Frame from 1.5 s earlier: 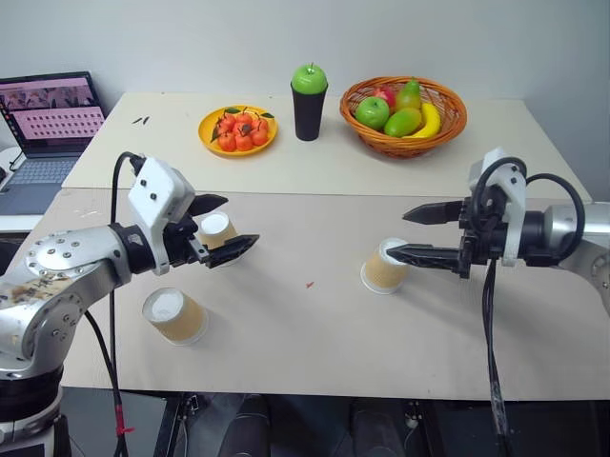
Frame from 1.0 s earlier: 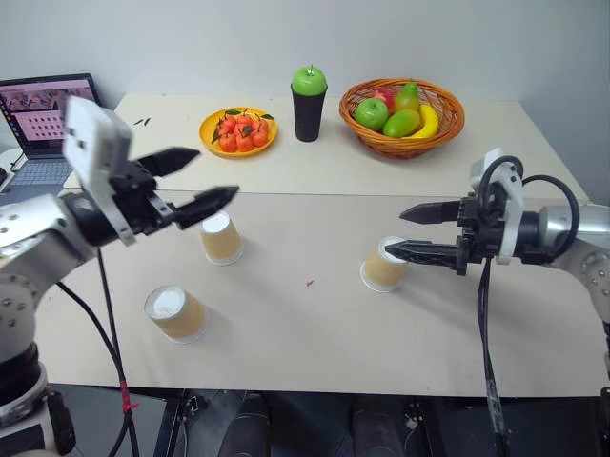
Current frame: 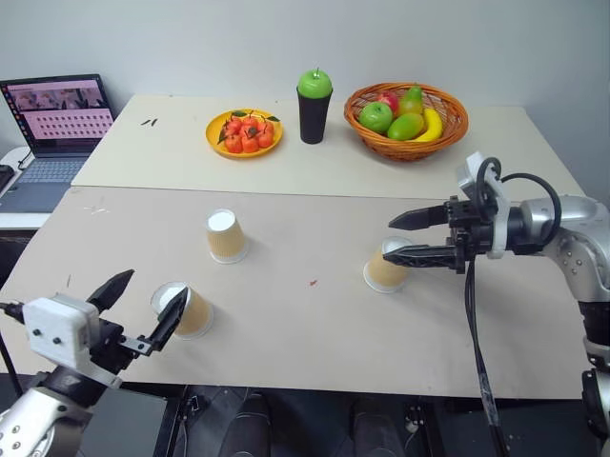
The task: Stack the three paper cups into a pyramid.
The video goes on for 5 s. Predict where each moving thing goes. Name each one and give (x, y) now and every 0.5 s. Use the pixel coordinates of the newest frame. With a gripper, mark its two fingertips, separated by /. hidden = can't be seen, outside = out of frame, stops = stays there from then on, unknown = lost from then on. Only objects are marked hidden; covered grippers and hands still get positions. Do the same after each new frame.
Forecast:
brown paper cup: (182, 310) (182, 311) (182, 311) (215, 292) (267, 266) (316, 248) (328, 261) (333, 267) stops
brown paper cup: (227, 236) (227, 236) (227, 236) (231, 235) (237, 234) (248, 232) (255, 231) (260, 230) stops
left gripper: (134, 269)/(188, 288) (147, 277)/(194, 289) (159, 284)/(200, 291) (201, 264)/(234, 276) (262, 237)/(286, 258) (320, 219)/(335, 248) (334, 229)/(347, 265) (340, 228)/(354, 266) (317, 195)/(339, 231) (253, 135)/(293, 163) (202, 212)/(242, 231)
right gripper: (388, 225)/(382, 256) (392, 218)/(384, 250) (396, 211)/(387, 244) (404, 211)/(391, 245) (415, 215)/(395, 250) (421, 219)/(397, 254) (425, 216)/(399, 251) (426, 212)/(400, 247) (421, 210)/(396, 244) (416, 208)/(394, 243) (428, 219)/(415, 256)

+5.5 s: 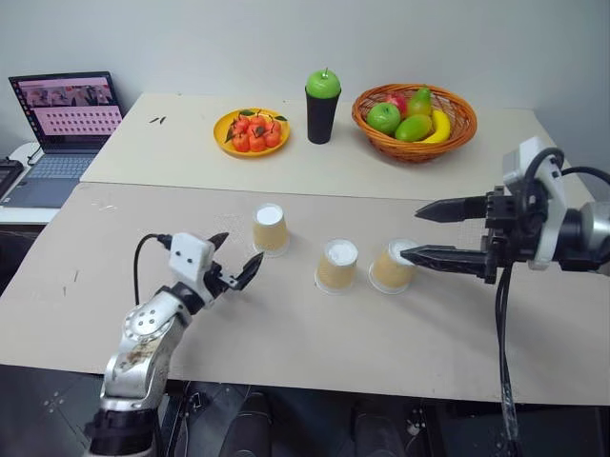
brown paper cup: (271, 229) (271, 226) (271, 223) (272, 219) (278, 228) (289, 250) (295, 262) (300, 265) (296, 268) stops
left gripper: (229, 232)/(264, 251) (245, 216)/(277, 235) (255, 200)/(284, 219) (266, 185)/(292, 203) (279, 191)/(302, 216) (293, 213)/(313, 239) (301, 224)/(319, 252) (308, 229)/(327, 257) (308, 220)/(332, 256) (295, 184)/(324, 221) (260, 146)/(295, 180)
right gripper: (415, 214)/(399, 253) (419, 214)/(403, 253) (426, 213)/(408, 252) (434, 212)/(414, 251) (434, 208)/(413, 248) (436, 207)/(415, 246) (437, 205)/(415, 244) (436, 203)/(414, 242) (436, 202)/(414, 242) (442, 206)/(420, 243) (460, 225)/(437, 254)

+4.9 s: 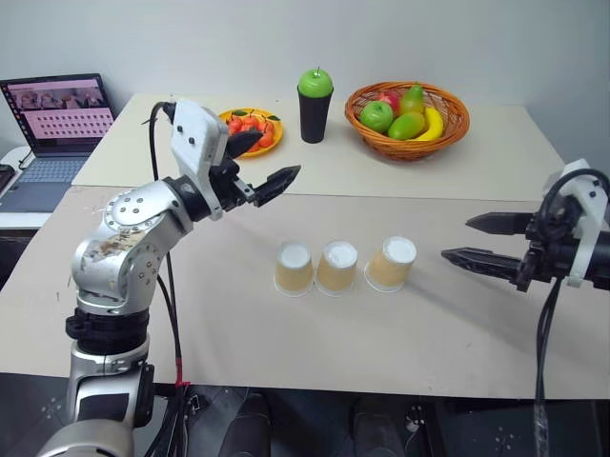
brown paper cup: (390, 265) (386, 264) (385, 264) (383, 264) (387, 260) (380, 227) (347, 209) (325, 218) (307, 226) (310, 236) (310, 238)
left gripper: (263, 133)/(300, 166) (248, 197)/(274, 238) (243, 222)/(264, 267) (248, 219)/(270, 265) (250, 219)/(272, 265) (250, 224)/(272, 269) (252, 229)/(274, 273) (251, 231)/(274, 274) stops
right gripper: (465, 223)/(441, 252) (437, 236)/(417, 261) (415, 240)/(398, 263) (398, 238)/(380, 262) (396, 234)/(376, 257) (387, 196)/(367, 224) (355, 172)/(336, 208) (331, 180)/(313, 218) (312, 187)/(295, 226) (311, 201)/(297, 239) (310, 203)/(297, 242)

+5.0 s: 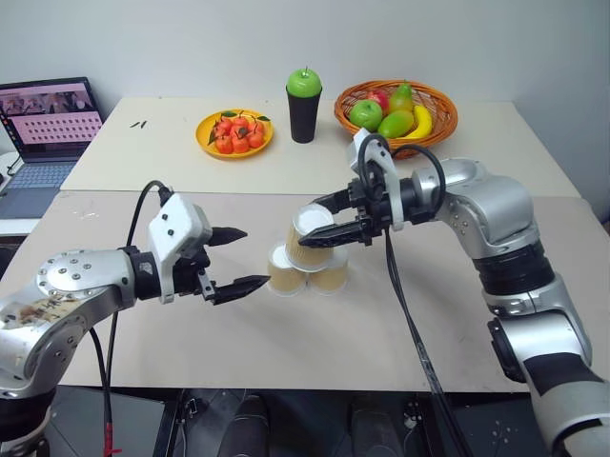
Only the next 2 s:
right gripper: (310, 203)/(297, 242) (313, 202)/(300, 248) (306, 201)/(298, 244) (304, 193)/(297, 228) (311, 178)/(307, 214)

